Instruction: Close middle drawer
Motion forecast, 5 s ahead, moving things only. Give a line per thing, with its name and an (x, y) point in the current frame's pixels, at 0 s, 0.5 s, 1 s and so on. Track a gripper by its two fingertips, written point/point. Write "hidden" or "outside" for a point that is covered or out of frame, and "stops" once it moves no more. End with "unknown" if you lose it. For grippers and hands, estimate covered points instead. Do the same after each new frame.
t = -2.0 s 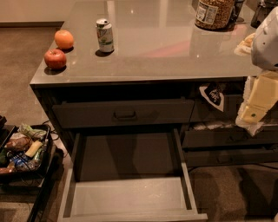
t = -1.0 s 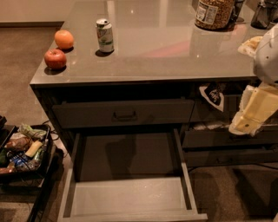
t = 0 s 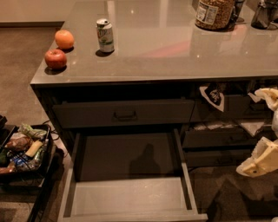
robot gripper: (255, 92)/(238, 170) (252, 101)/(242, 178) (244, 118)/(244, 193) (241, 134)/(235, 204) (239, 139)/(232, 209) (226, 152)/(224, 218) (209, 167)/(215, 220) (204, 173)/(207, 220) (199, 179)/(200, 220) (192, 185)/(193, 220) (184, 193)/(187, 220)

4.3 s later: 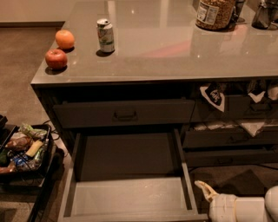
robot gripper: (195, 183)/(195, 220) (187, 191)/(189, 220) (179, 198)/(182, 220) (172, 208)/(175, 220) (169, 220)/(169, 220) (167, 220)/(167, 220) (165, 220)/(165, 220) (164, 220)/(164, 220) (163, 220)/(164, 220) (163, 220)/(163, 220) (161, 220)/(162, 220)

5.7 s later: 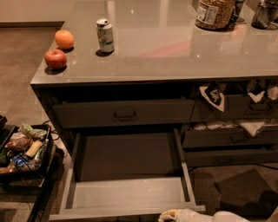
dark gray drawer with metal handle: (128, 175) (128, 173) (128, 169) (128, 165) (127, 162) (127, 160) (127, 155) (127, 153) (127, 149) (127, 146) (127, 144)
robot gripper: (159, 219)/(159, 220) (157, 214)/(157, 217) (155, 205)/(156, 208) (154, 197)/(155, 200) (154, 192)/(155, 194) (155, 186)/(155, 189) (158, 176)/(158, 179) (158, 172)/(158, 174) (157, 165)/(157, 168) (155, 158)/(155, 161) (155, 152)/(155, 155)

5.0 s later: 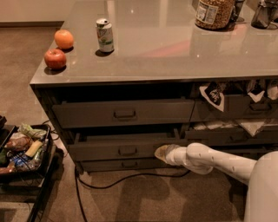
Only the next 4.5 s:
robot gripper: (155, 152)/(155, 155) (153, 148)/(153, 151) (154, 147)/(154, 150) (152, 148)/(152, 150) (149, 147)/(149, 150) (150, 148)/(150, 150) (152, 149)/(152, 151) (155, 160)/(155, 163) (159, 171)/(159, 174) (162, 180)/(161, 182)

